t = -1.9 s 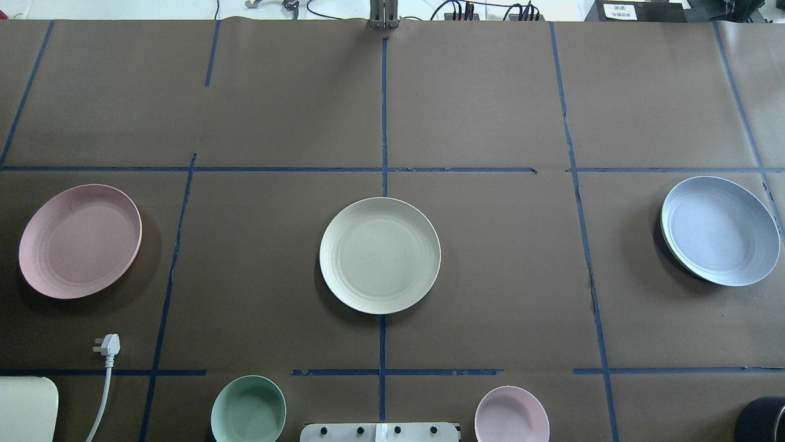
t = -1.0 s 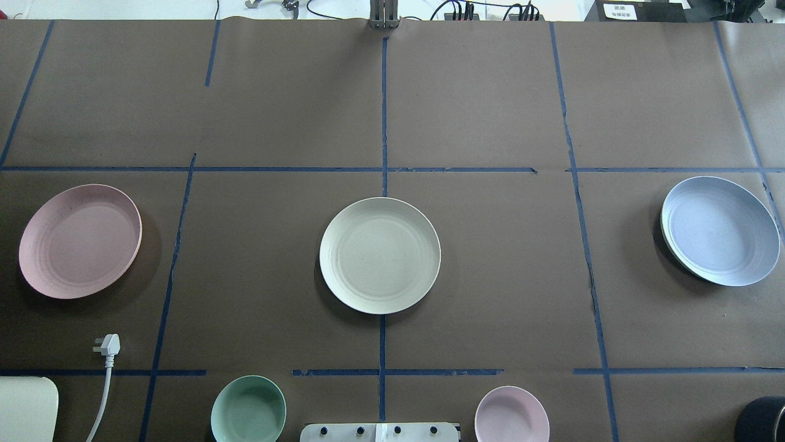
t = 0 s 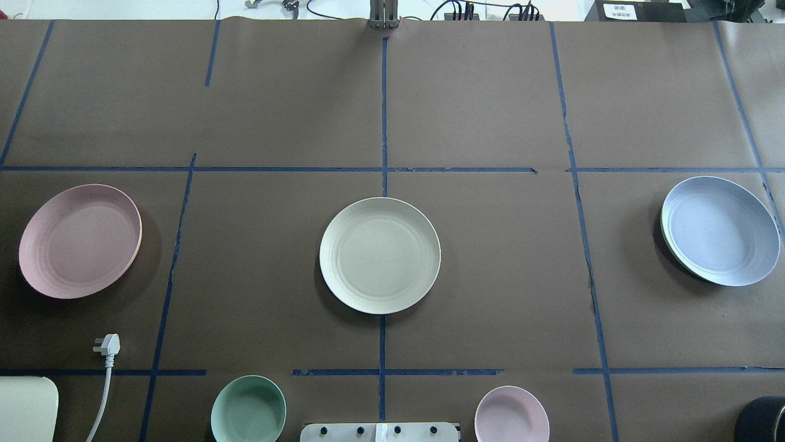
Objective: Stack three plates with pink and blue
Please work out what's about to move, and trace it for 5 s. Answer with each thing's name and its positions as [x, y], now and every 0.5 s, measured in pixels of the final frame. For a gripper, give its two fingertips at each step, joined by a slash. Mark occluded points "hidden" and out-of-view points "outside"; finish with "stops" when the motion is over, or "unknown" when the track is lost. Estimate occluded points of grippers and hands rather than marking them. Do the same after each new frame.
pink plate: [80, 241] [82, 241] [98, 243] [146, 217] [265, 177] [336, 222] [385, 255] stops
robot's left gripper: outside/[7, 218] [17, 235]/[51, 236] [45, 240]/[52, 240] [93, 210]/[95, 210] [210, 193]/[212, 192] [320, 253]/[322, 252] [326, 264]/[328, 264] [272, 245]/[308, 240] [112, 175]/[153, 182] outside outside

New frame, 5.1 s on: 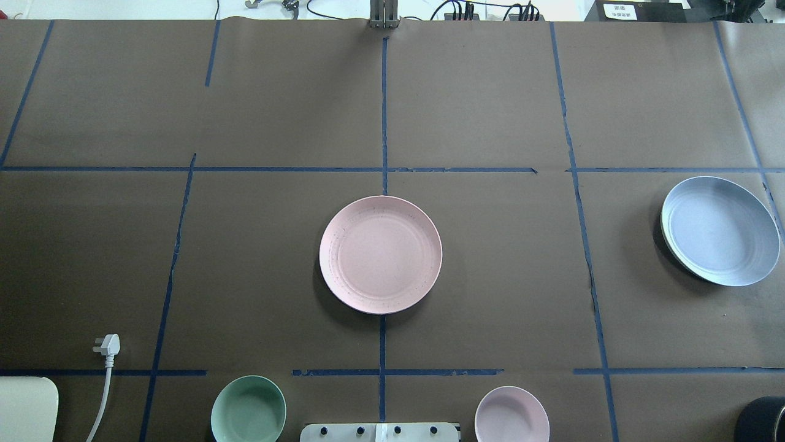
blue plate: [721, 231] [721, 231] [721, 231] [714, 235] [672, 210] [559, 173] [428, 188] [394, 219] [378, 248] [380, 252] [380, 254]
robot's right gripper: outside [761, 225]/outside [748, 236]/[778, 240] [747, 237]/[753, 237] [718, 212]/[720, 213] [607, 179]/[609, 180] [489, 198]/[492, 199] [431, 243]/[434, 245] [429, 244]/[445, 250] [470, 197]/[513, 208] [617, 141]/[662, 137]

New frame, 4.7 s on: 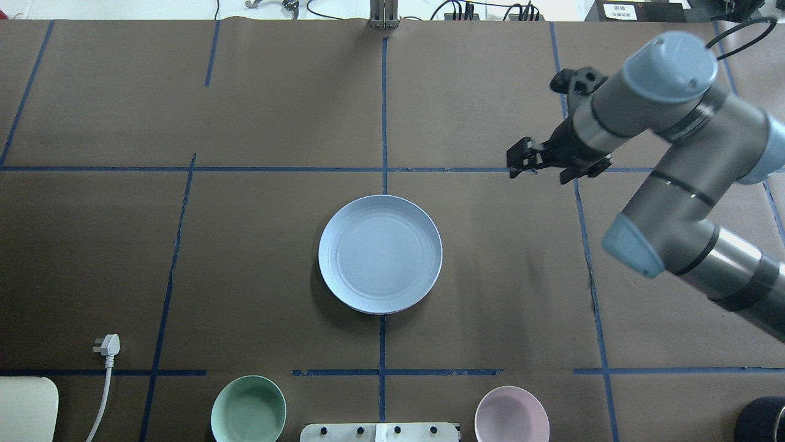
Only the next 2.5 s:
robot's right gripper: [524, 168]/[569, 173] [689, 137]/[731, 128] outside outside stops

